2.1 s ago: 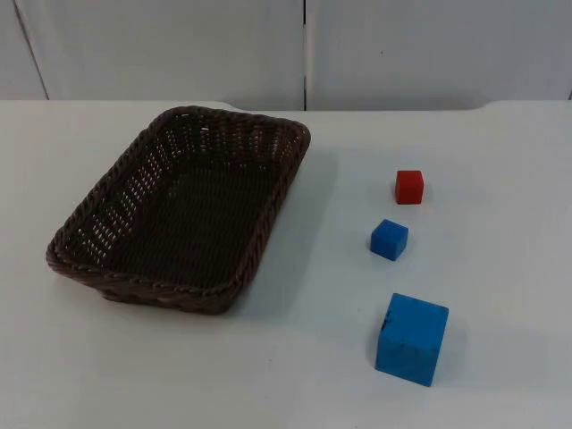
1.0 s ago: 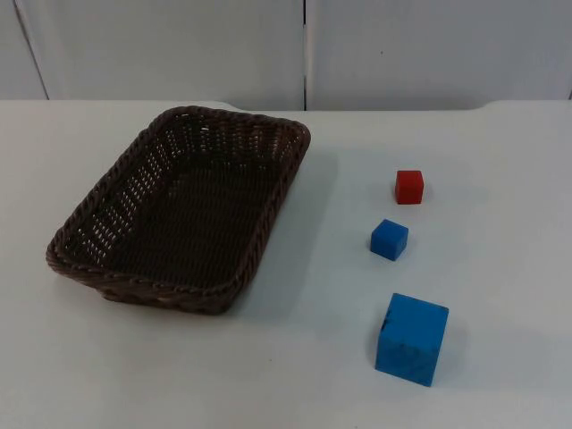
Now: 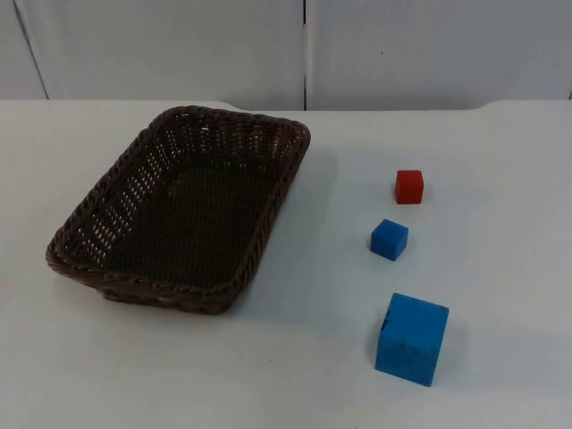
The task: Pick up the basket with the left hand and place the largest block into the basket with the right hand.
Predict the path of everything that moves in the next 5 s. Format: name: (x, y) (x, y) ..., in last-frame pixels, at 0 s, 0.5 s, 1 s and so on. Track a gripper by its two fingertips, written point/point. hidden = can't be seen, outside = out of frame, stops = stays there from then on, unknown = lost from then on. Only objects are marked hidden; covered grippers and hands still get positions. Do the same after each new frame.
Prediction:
dark brown wicker basket: (181, 209) (181, 209) (181, 209) (181, 209) (181, 209) (181, 209) (181, 203) (181, 172) (180, 140) (170, 129) (156, 157)
robot's left gripper: outside outside/(31, 53) (23, 74)/(104, 70) (69, 116)/(138, 114) (102, 142)/(163, 141) (117, 178)/(173, 176) (125, 194)/(171, 191) (144, 187)/(152, 186) (136, 126)/(145, 124) (124, 98)/(134, 95) (95, 127)/(106, 123)

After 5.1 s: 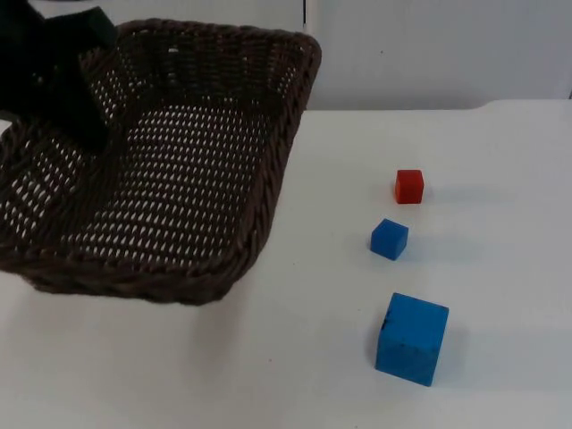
dark brown wicker basket: (154, 163) (129, 237) (121, 267) stops
robot's left gripper: (89, 143)/(100, 140) (49, 228)/(62, 224) (38, 247)/(52, 243) stops
robot's right gripper: outside outside outside outside outside outside outside outside (498, 243)/(555, 197) (443, 311)/(484, 246) (395, 352)/(434, 285)

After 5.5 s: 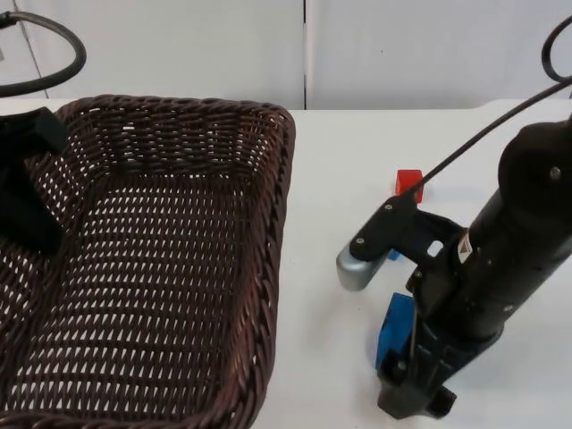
large blue block: (412, 340) (406, 332) (445, 225) (533, 70) hidden hidden (421, 14) (265, 56) (231, 120) (196, 184) (191, 196)
robot's right gripper: (394, 399)/(430, 332) (401, 378)/(421, 342) (430, 289)/(453, 252) (564, 84)/outside outside outside (439, 27)/(475, 6) (213, 92)/(250, 69) (183, 162)/(216, 136) (172, 154)/(220, 119) outside

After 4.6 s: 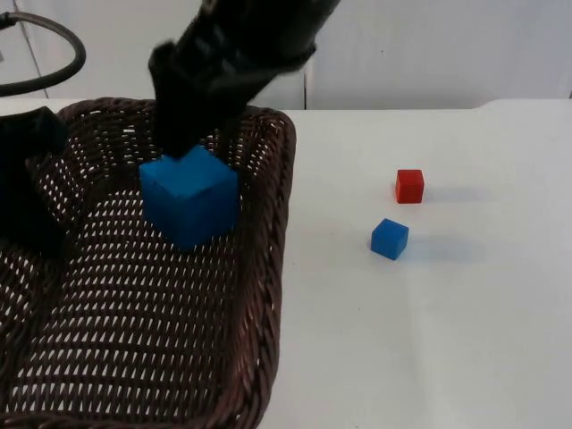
dark brown wicker basket: (121, 268) (122, 268) (124, 268) (140, 266) (176, 262) (212, 258) (217, 227) (225, 227) (232, 238) stops
large blue block: (189, 197) (191, 196) (192, 195) (202, 195) (225, 195) (247, 195) (245, 172) (248, 180) (252, 195) stops
robot's left gripper: (40, 246)/(53, 241) (43, 244)/(56, 239) (43, 244)/(56, 239) (43, 246)/(56, 241) (79, 253)/(90, 248) (152, 270)/(161, 264) (157, 229)/(164, 224) (158, 221)/(166, 216) (140, 234)/(195, 195) (101, 214)/(165, 184) (60, 165)/(134, 145)
robot's right gripper: (177, 121)/(226, 87) outside outside (446, 36)/outside (451, 25)/outside (447, 18)/outside (445, 14)/outside (445, 14)/outside (449, 16)/outside (451, 20)/outside outside

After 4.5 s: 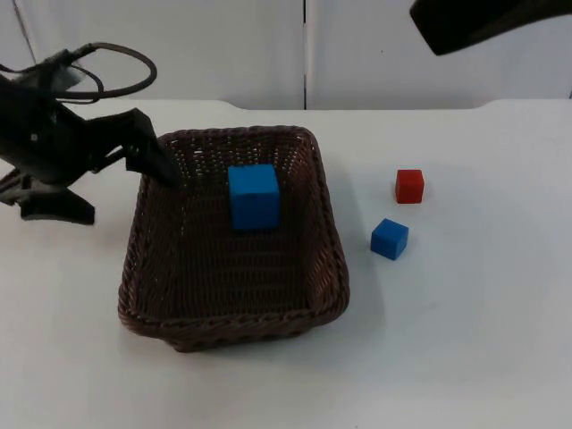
robot's left gripper: (101, 214)/(165, 184) (60, 165)/(134, 145) outside/(88, 118) outside/(5, 10) outside outside outside outside outside stops
robot's right gripper: (451, 20)/outside outside outside outside outside outside outside outside outside outside outside

